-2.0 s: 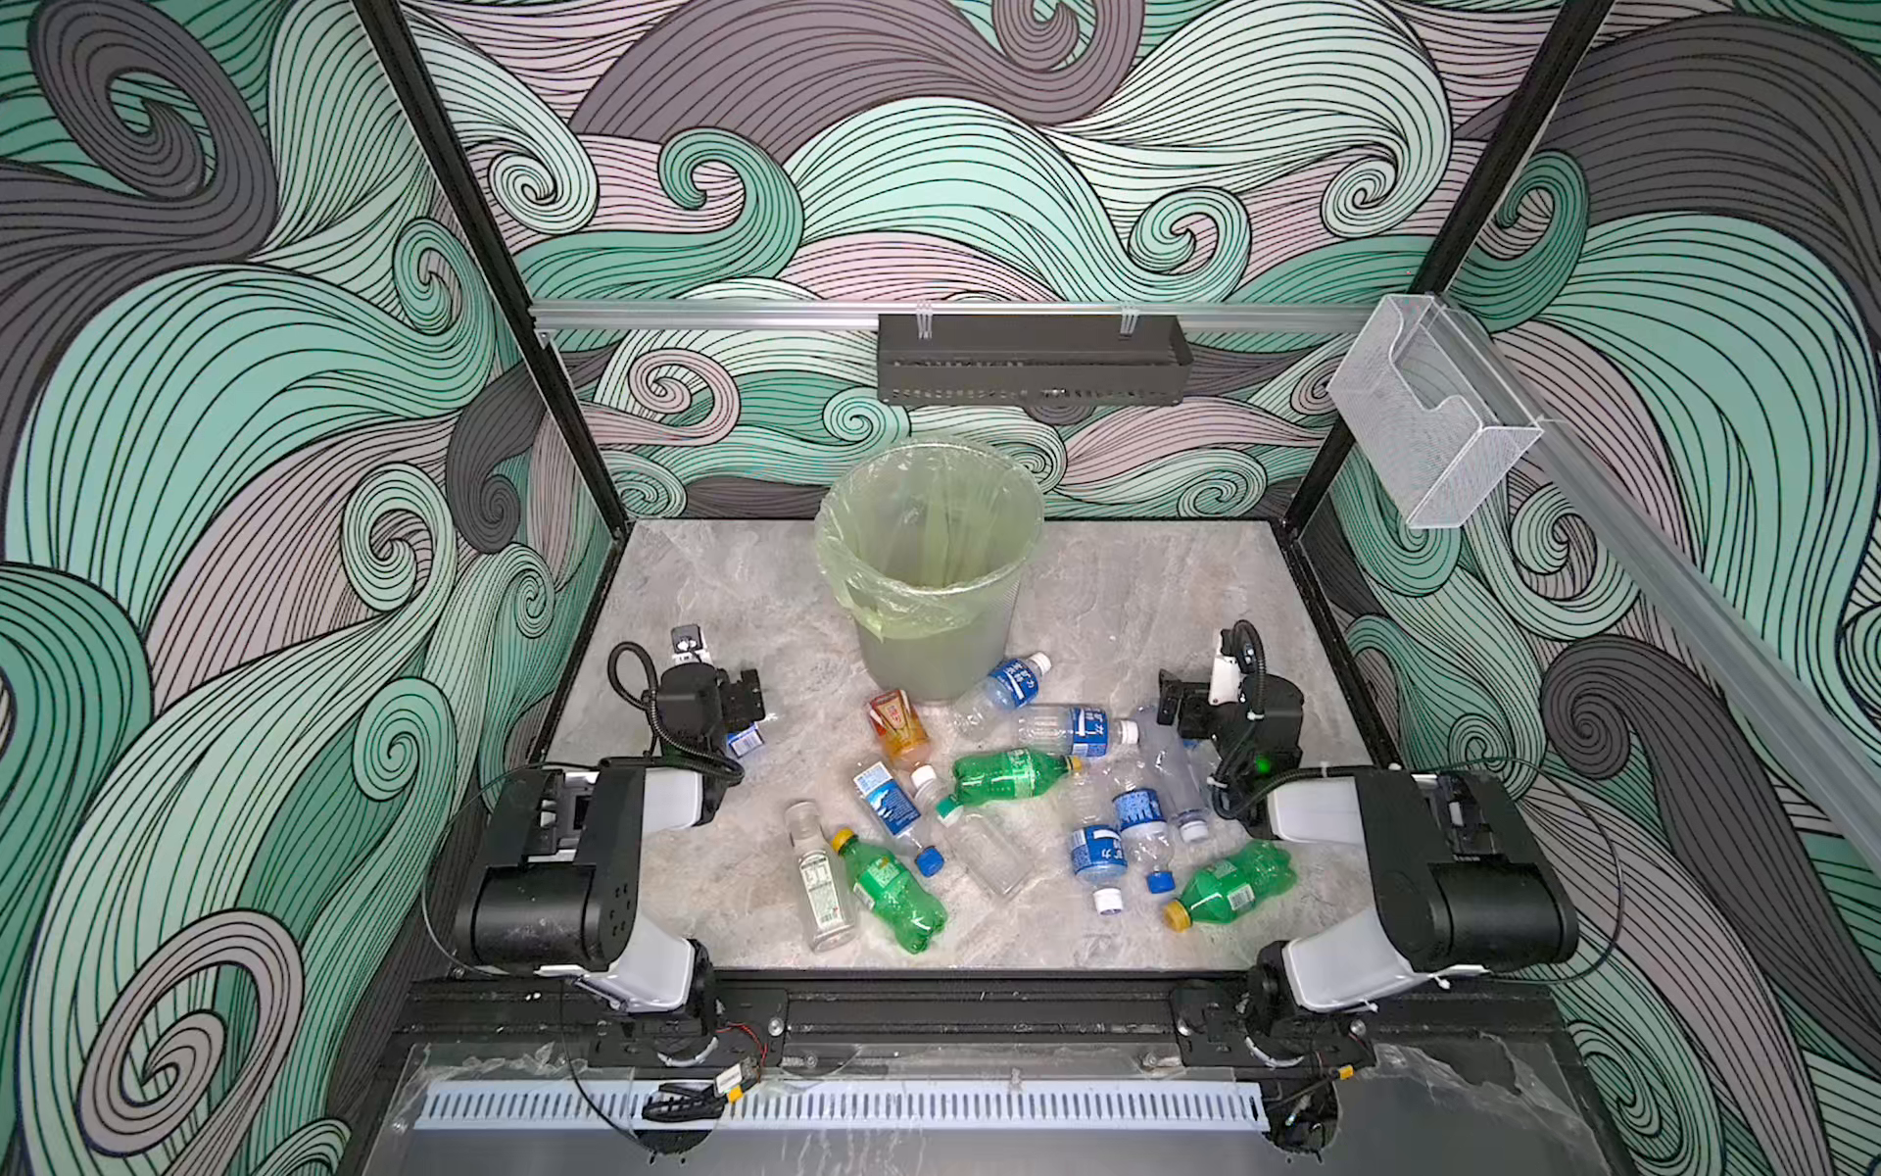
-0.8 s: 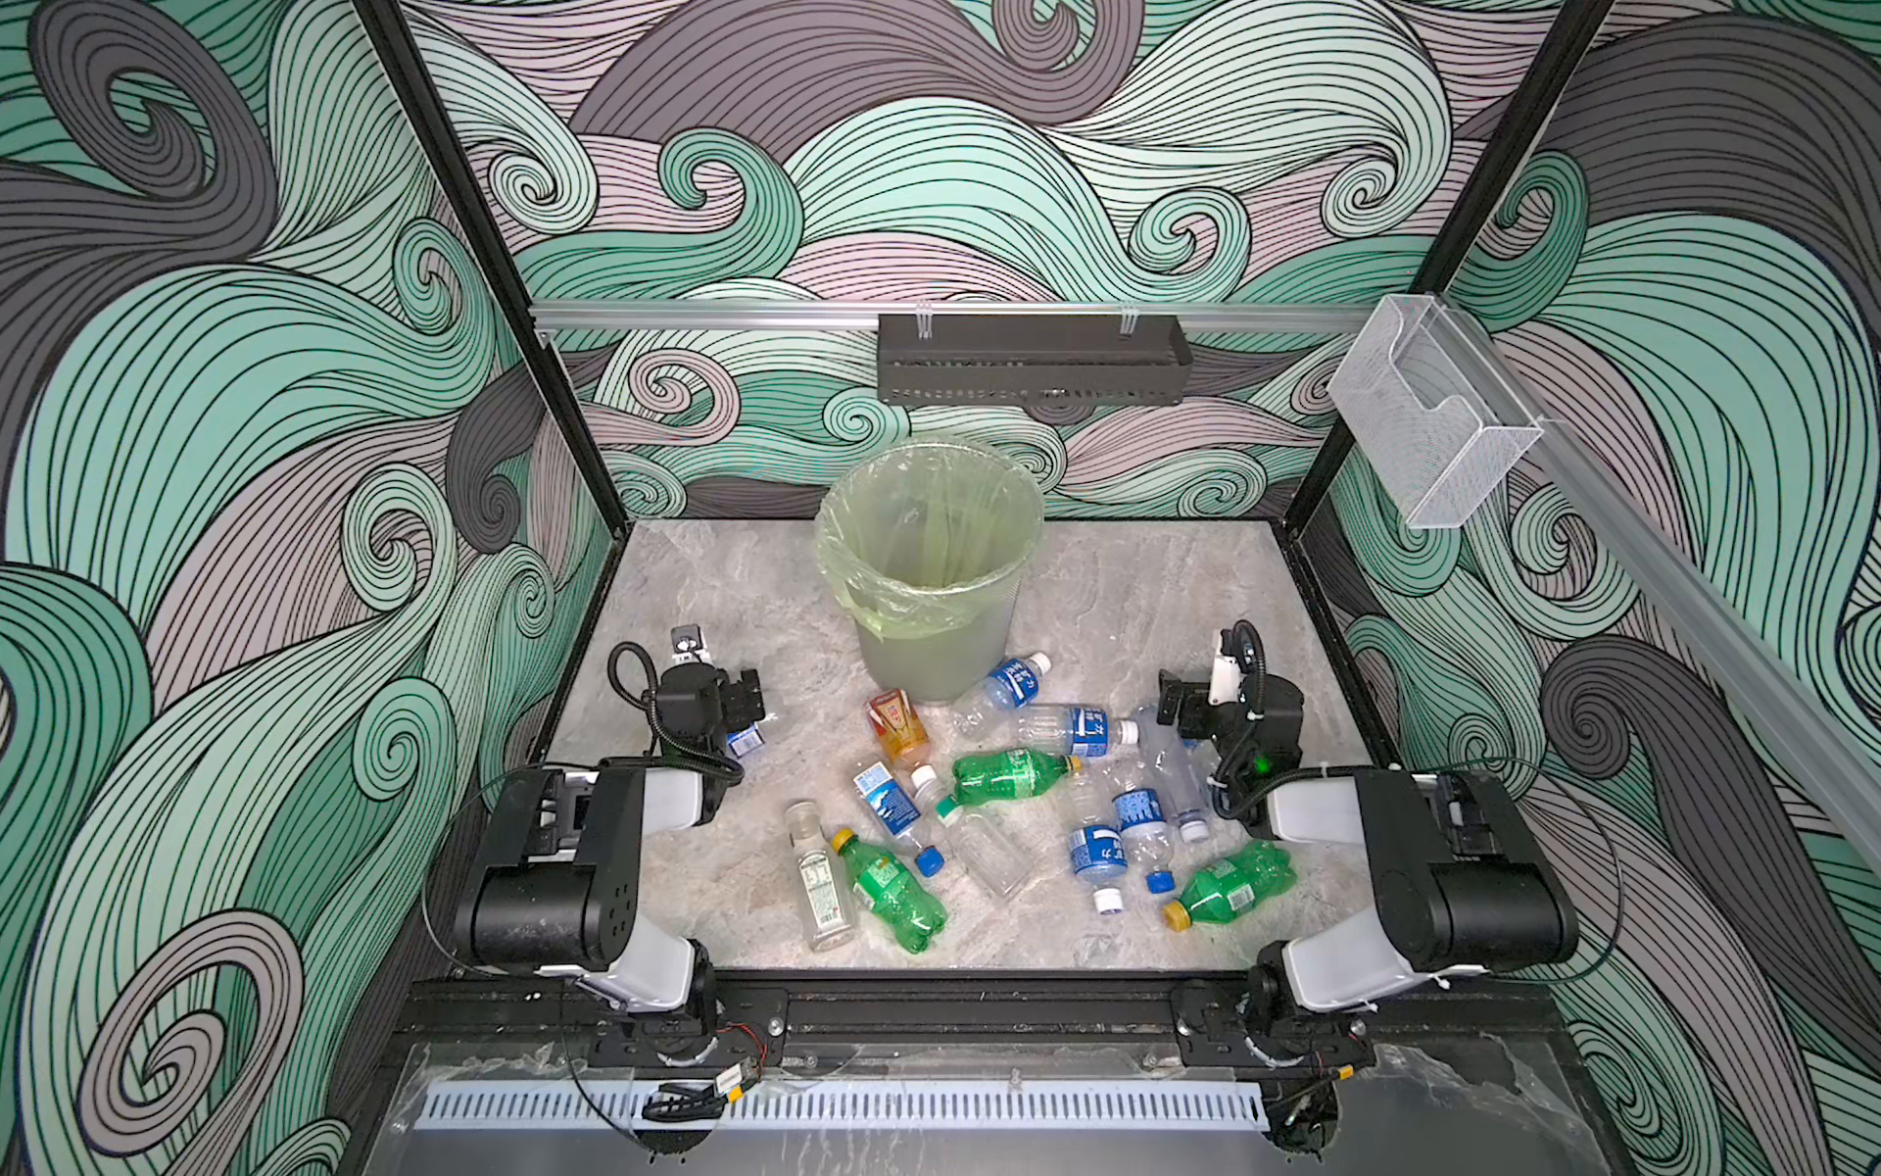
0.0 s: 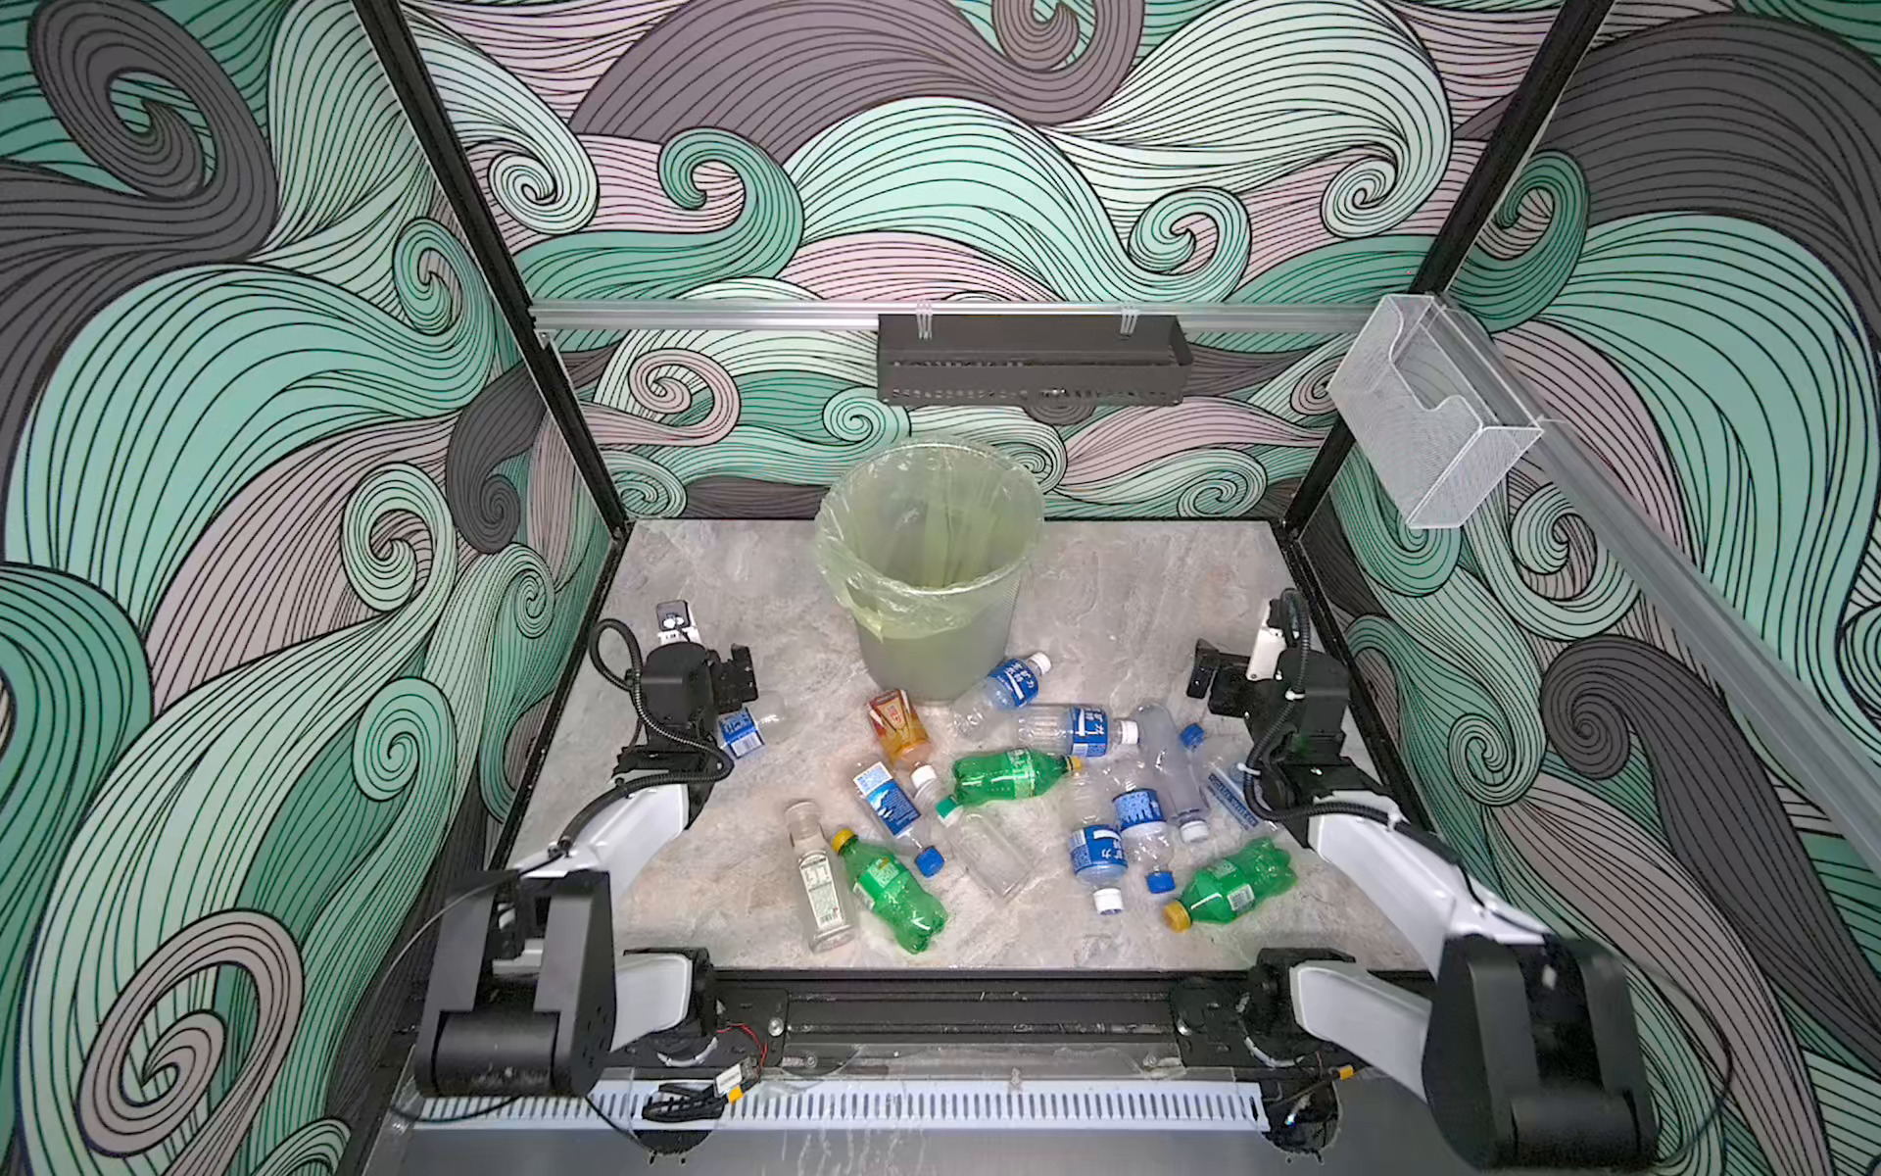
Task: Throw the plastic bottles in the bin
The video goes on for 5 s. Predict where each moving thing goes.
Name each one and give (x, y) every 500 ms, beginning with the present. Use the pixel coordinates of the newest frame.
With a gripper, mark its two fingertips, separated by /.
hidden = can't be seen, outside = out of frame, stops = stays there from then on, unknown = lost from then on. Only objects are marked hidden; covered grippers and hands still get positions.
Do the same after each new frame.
bluish clear bottle with blue cap: (1234, 779) (1234, 779) (1234, 779) (1234, 779) (1234, 779) (1240, 779) (1245, 735) (1203, 681) (1120, 664) (1011, 615) (946, 585)
robot's left gripper: (658, 662)/(733, 647) (669, 673)/(743, 654) (673, 675)/(755, 666) (657, 691)/(742, 692) (648, 706)/(735, 708) (645, 709)/(733, 708) (647, 711)/(734, 708) (649, 712)/(736, 709) (649, 720)/(736, 718) (650, 698)/(737, 699) (634, 694)/(720, 712)
robot's right gripper: (1199, 644)/(1276, 654) (1238, 690)/(1319, 713) (1216, 737)/(1298, 730) (1210, 776)/(1275, 753) (1209, 780)/(1269, 762) (1207, 788)/(1255, 776) (1216, 739)/(1254, 734) (1178, 664)/(1215, 660) (1092, 655)/(1119, 644) (932, 448)/(980, 431) (1007, 557)/(1066, 527)

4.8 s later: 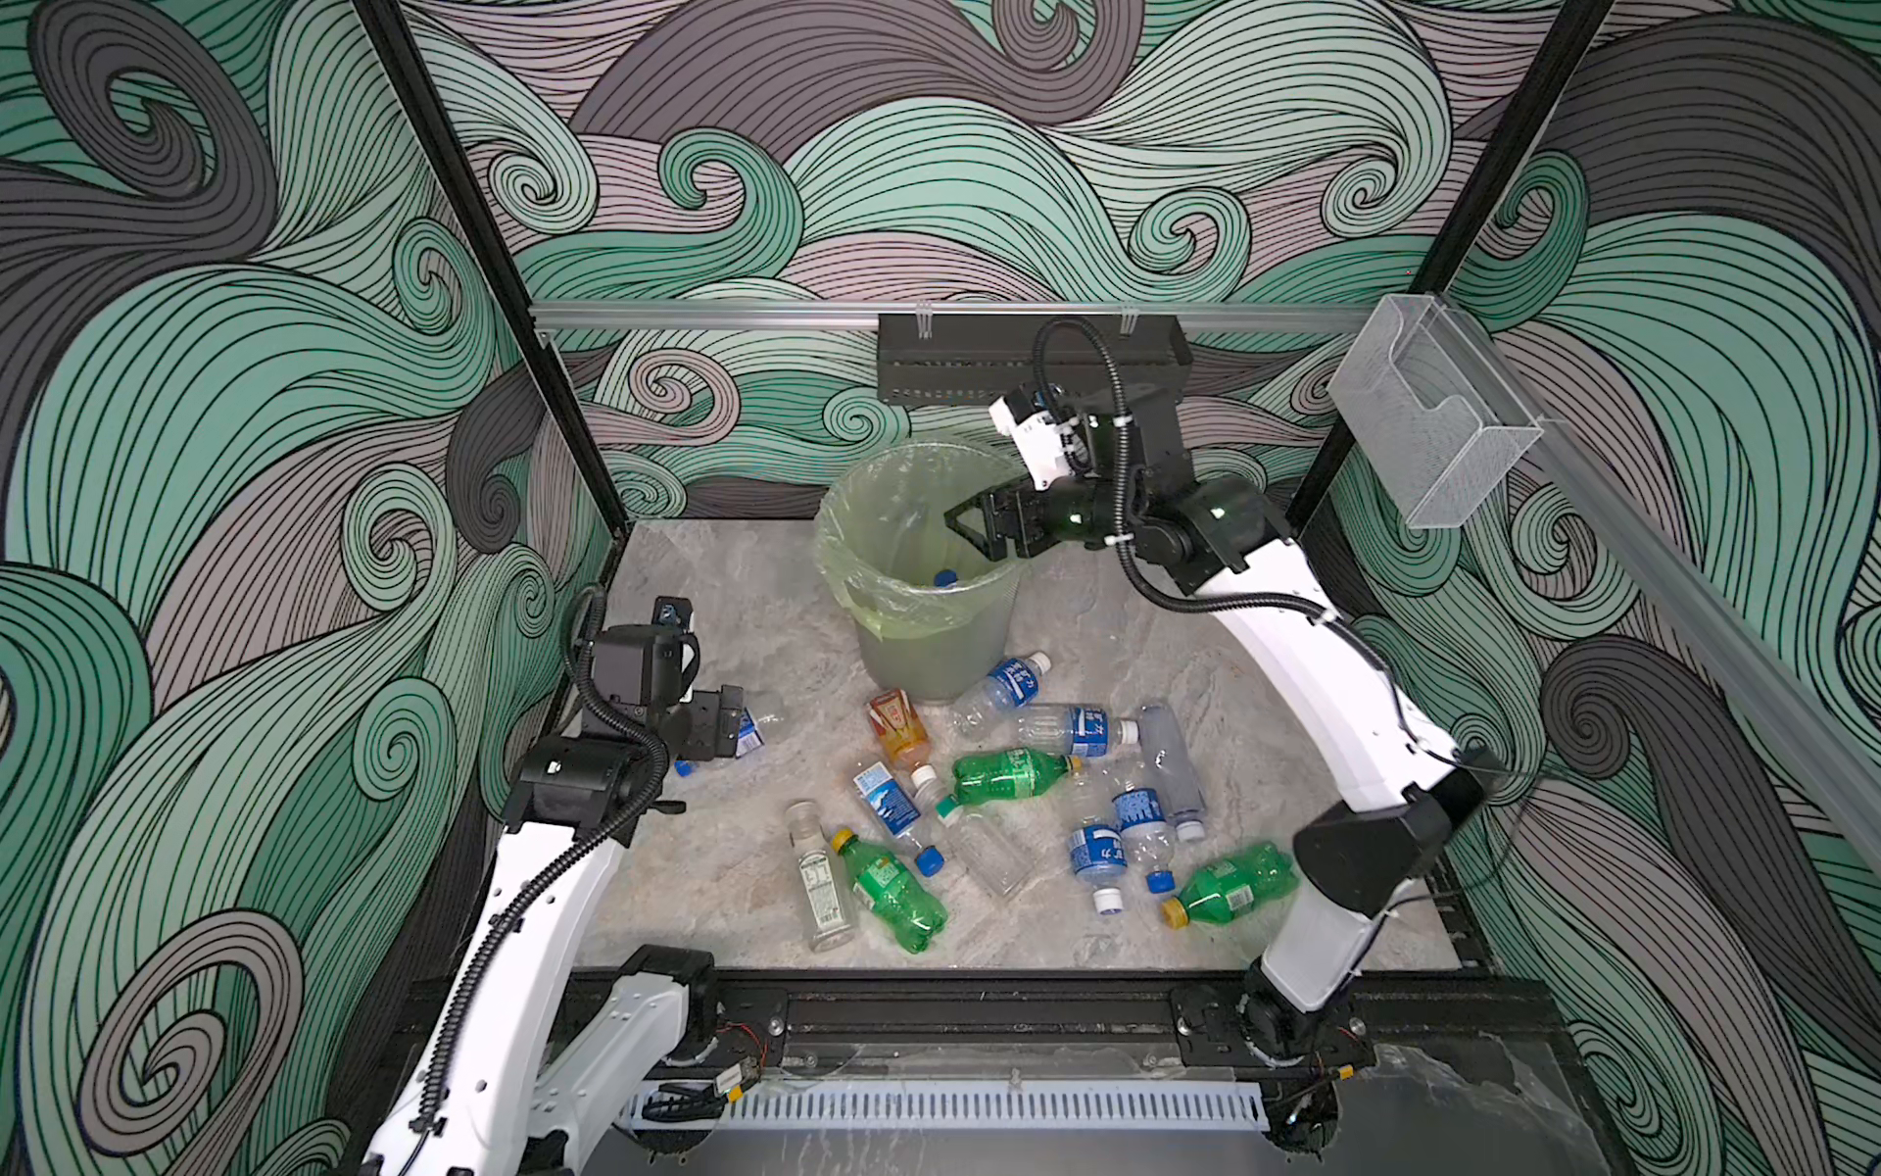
blue-label bottle with blue cap: (732, 741) (732, 741) (732, 741) (732, 741) (733, 741) (736, 743) (738, 739) (734, 709) (740, 687) (814, 525) hidden
robot's left gripper: (636, 696)/(725, 702) (675, 702)/(750, 733) (703, 704)/(766, 739) (706, 705)/(764, 739) (711, 703)/(767, 733) (726, 716)/(772, 738) (733, 726)/(765, 740) (731, 684)/(765, 692) (727, 661)/(762, 664) (767, 527)/(798, 526) (872, 478)/(931, 476)
robot's right gripper: (950, 517)/(1001, 495) (1081, 639)/(1151, 616) (1118, 695)/(1193, 679) (1119, 702)/(1194, 687) (1125, 706)/(1200, 692) (1129, 704)/(1204, 695) (1132, 703)/(1209, 699) (1131, 706)/(1209, 699) (1139, 705)/(1221, 694) (1140, 712)/(1222, 702) (1148, 720)/(1231, 714)

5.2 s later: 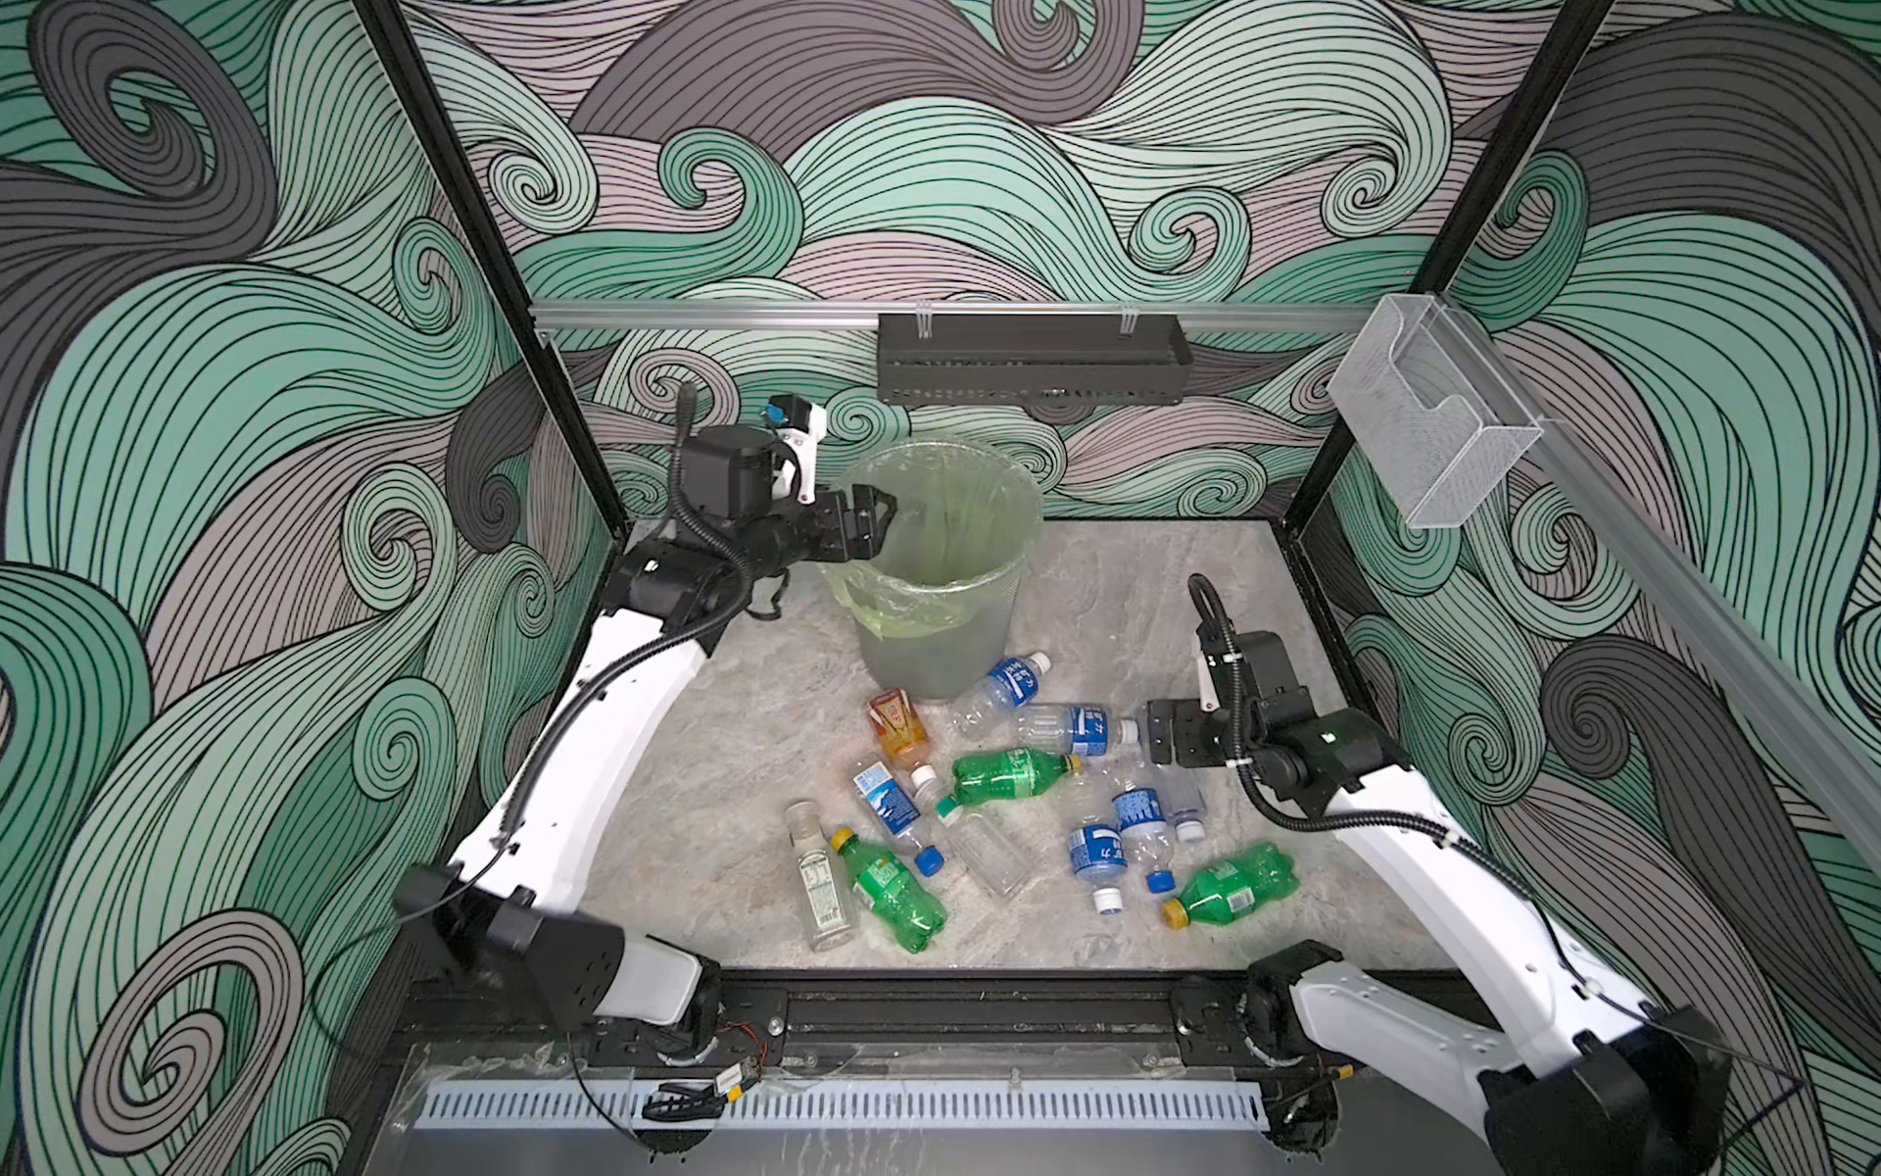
tall clear bottle with white cap: (1170, 767) (1170, 767) (1173, 770) (1176, 769) (1187, 747) (1183, 700) (1179, 653) (955, 447) (917, 550) hidden hidden
robot's left gripper: (830, 501)/(896, 504) (733, 611)/(814, 616) (711, 669)/(795, 674) (711, 674)/(795, 679) (712, 683)/(796, 689) (712, 700)/(794, 703) (703, 708)/(786, 706) (697, 724)/(782, 720) (707, 735)/(792, 732) (731, 765)/(811, 757) (756, 840)/(835, 828)
robot's right gripper: (1152, 724)/(1233, 721) (1149, 755)/(1213, 759) (1141, 762)/(1194, 770) (1148, 770)/(1193, 779) (1165, 744)/(1203, 752) (1174, 681)/(1209, 685) (1145, 647)/(1174, 645) (952, 422)/(999, 411) (1010, 529)/(1067, 509) (1123, 621)/(1191, 619) (1133, 636)/(1203, 638)

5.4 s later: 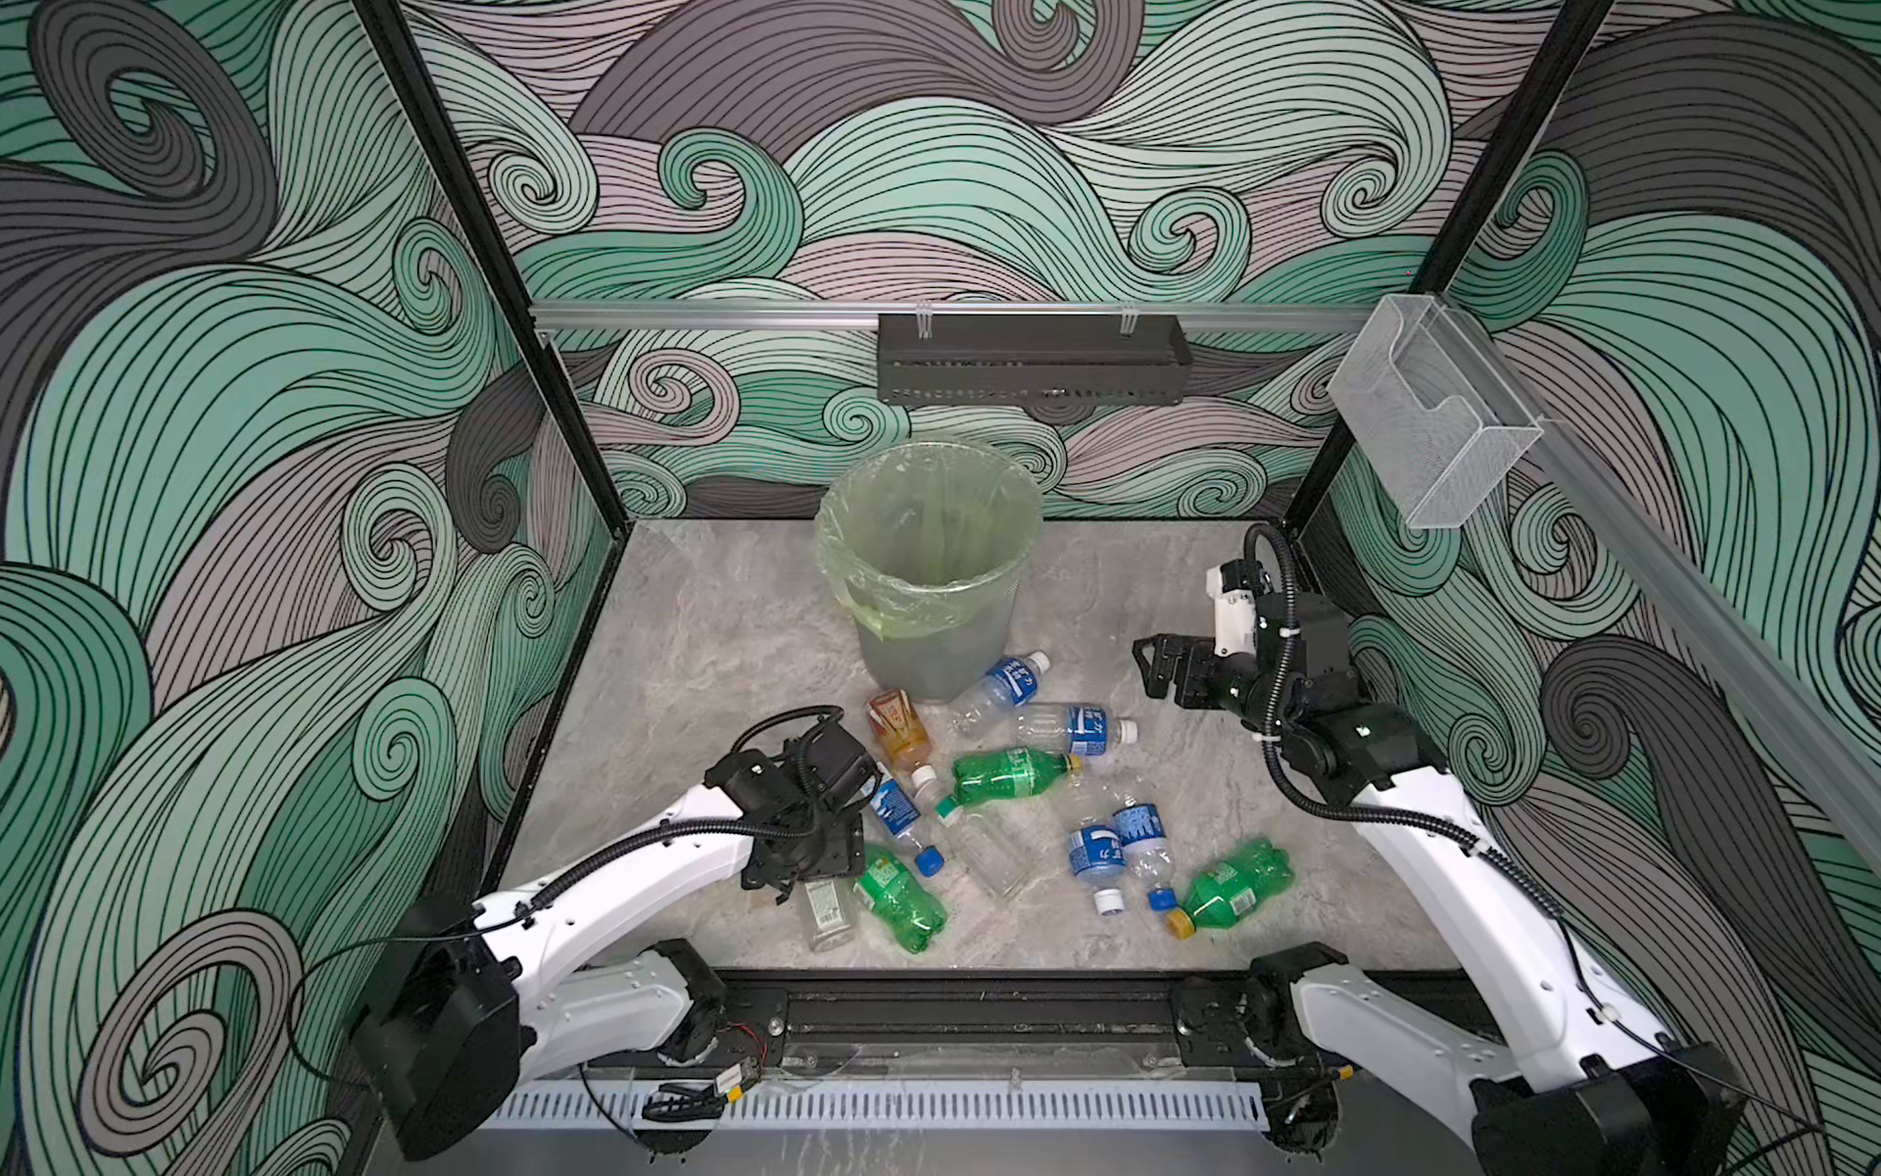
square clear bottle with pale label: (817, 876) (812, 878) (805, 859) (805, 788) (805, 697) (890, 497) (930, 554) (932, 576) stops
robot's left gripper: (778, 868)/(850, 859) (782, 884)/(840, 876) (786, 880)/(831, 874) (781, 799)/(827, 795) (780, 706)/(826, 707) (862, 511)/(911, 518) (861, 499)/(941, 510) (752, 602)/(838, 610) (723, 664)/(808, 665) (713, 668)/(797, 666) (709, 680)/(792, 676)
robot's right gripper: (1137, 647)/(1207, 650) (1142, 647)/(1213, 652) (1147, 652)/(1220, 659) (1148, 671)/(1221, 677) (1143, 686)/(1215, 692) (1141, 693)/(1213, 699) (1161, 725)/(1238, 737) (1179, 779)/(1254, 802) (1219, 807)/(1296, 847) (1225, 839)/(1293, 887) (1210, 840)/(1261, 878)

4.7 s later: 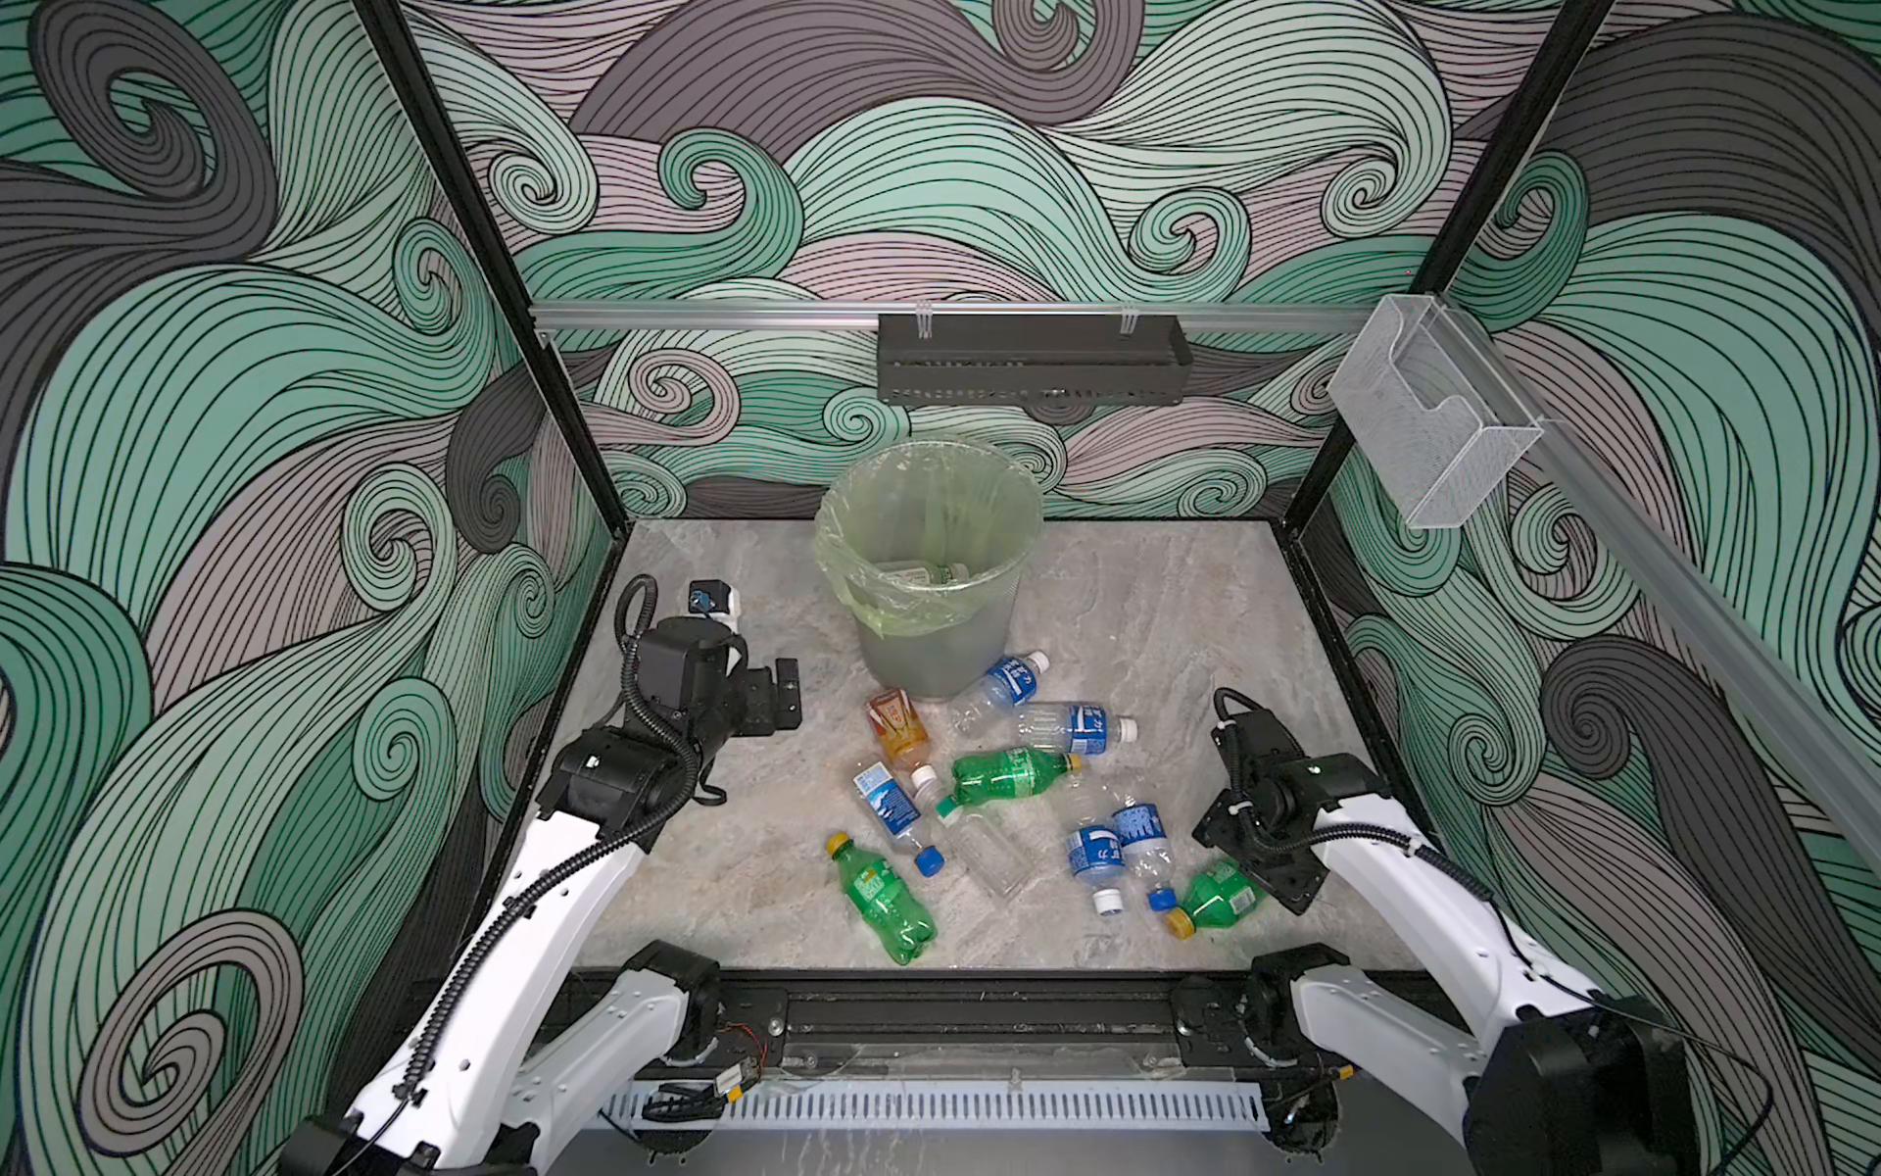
green bottle with yellow cap: (1228, 888) (1216, 878) (1209, 856) (1204, 796) (1159, 693) (1060, 543) (923, 573) hidden hidden hidden hidden
robot's left gripper: (710, 672)/(794, 669) (707, 688)/(791, 682) (706, 694)/(788, 684) (706, 701)/(786, 688) (705, 727)/(785, 715) (723, 734)/(801, 726) (737, 741)/(814, 739) (729, 735)/(807, 732) (715, 732)/(795, 726) (699, 734)/(781, 729) (691, 739)/(774, 733)
robot's right gripper: (1217, 843)/(1280, 890) (1209, 836)/(1257, 871) (1199, 831)/(1240, 854) (1197, 753)/(1238, 766) (1152, 682)/(1182, 686) (1027, 434)/(1062, 429) (978, 501)/(1030, 491) (1099, 675)/(1164, 663) (1124, 787)/(1183, 785) (1122, 813)/(1171, 816) (1114, 819)/(1160, 825)

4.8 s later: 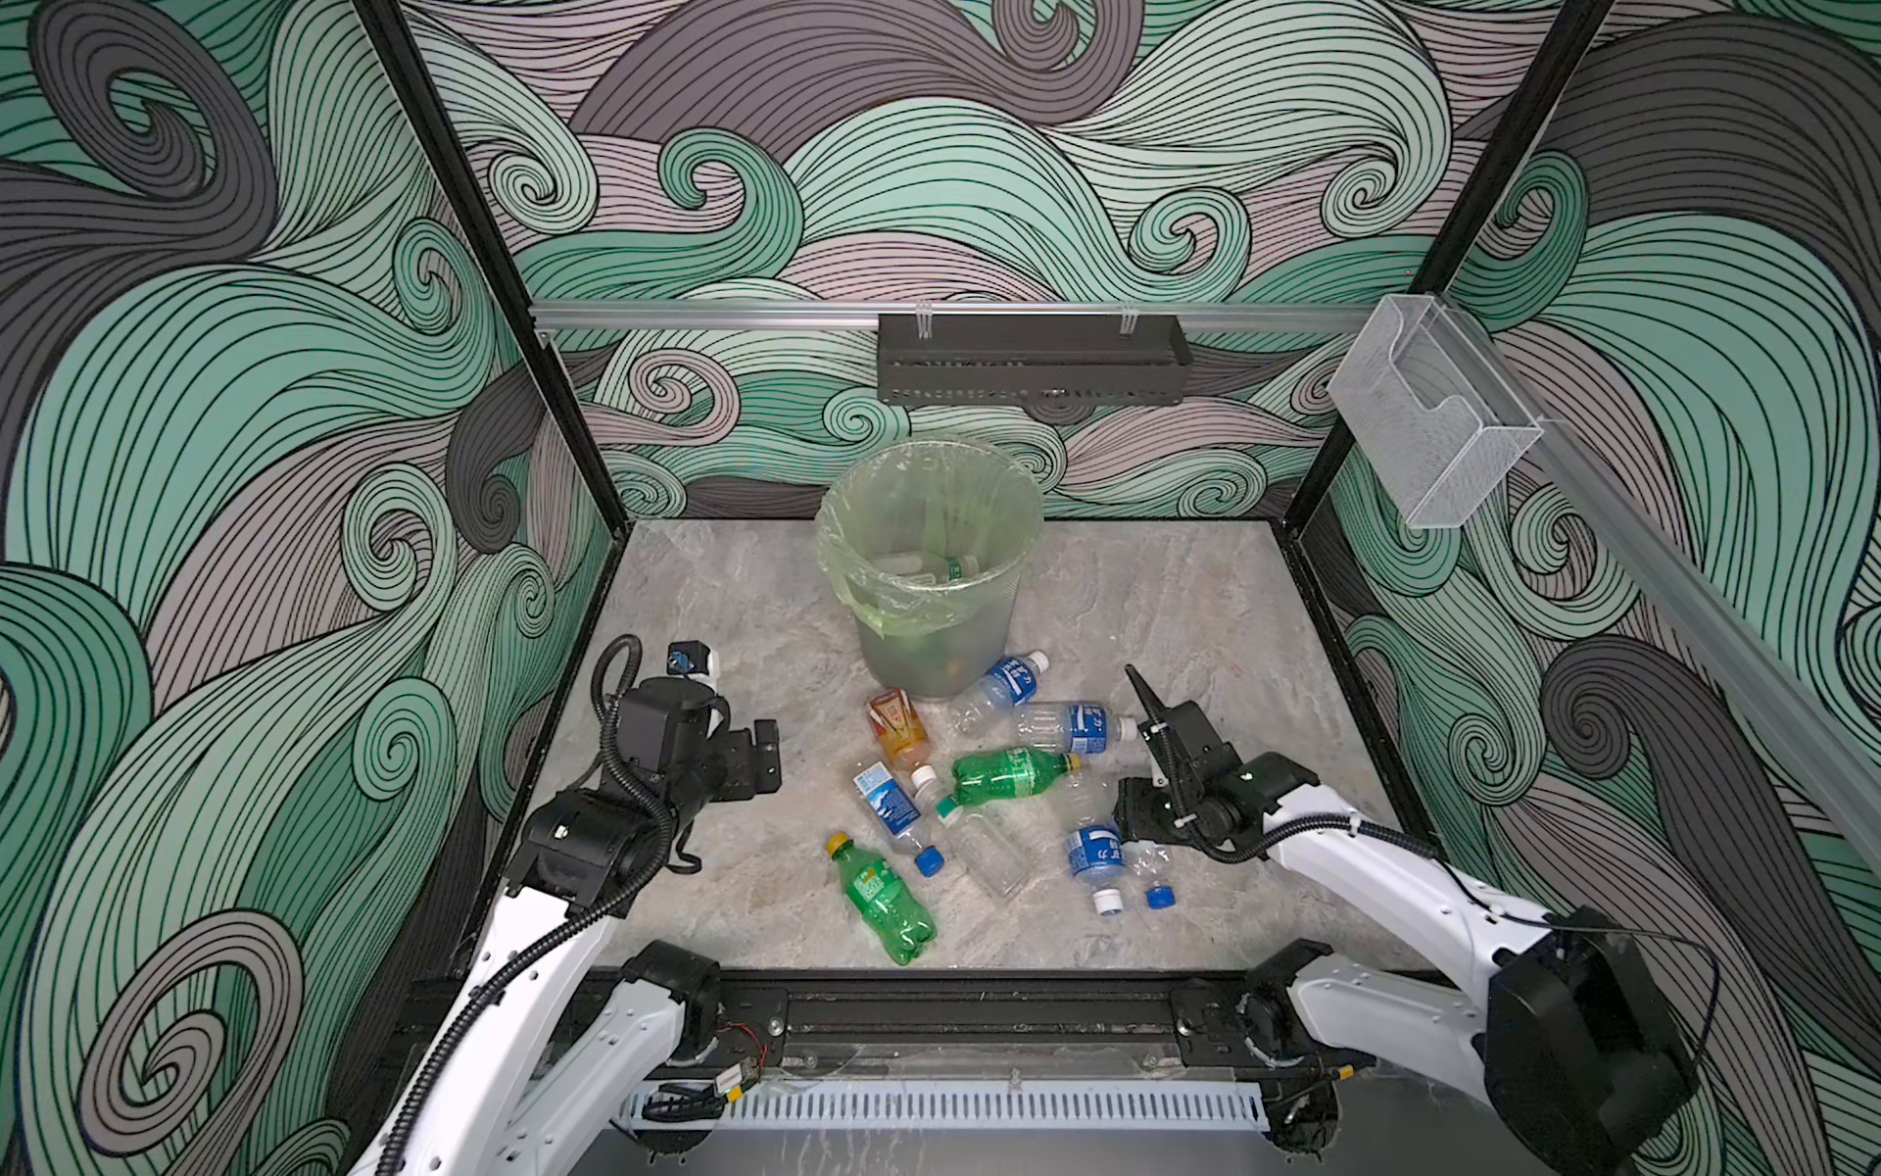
blue-label bottle with blue cap: (1143, 838) (1143, 836) (1154, 801) (1143, 751) (1054, 575) (961, 530) (929, 576) stops
robot's left gripper: (692, 738)/(775, 732) (689, 740)/(773, 734) (687, 741)/(771, 732) (688, 739)/(771, 730) (689, 739)/(772, 729) (706, 742)/(786, 731) (717, 769)/(788, 750) (773, 832)/(844, 815) (823, 875)/(894, 848) (839, 896)/(895, 864) (842, 900)/(884, 874)
robot's right gripper: (1117, 816)/(1164, 820) (1113, 820)/(1154, 825) (1132, 792)/(1170, 795) (1118, 726)/(1151, 724) (1053, 571)/(1083, 565) (962, 488)/(1014, 477) (1070, 593)/(1135, 573) (1091, 660)/(1159, 652) (1093, 671)/(1162, 661) stops

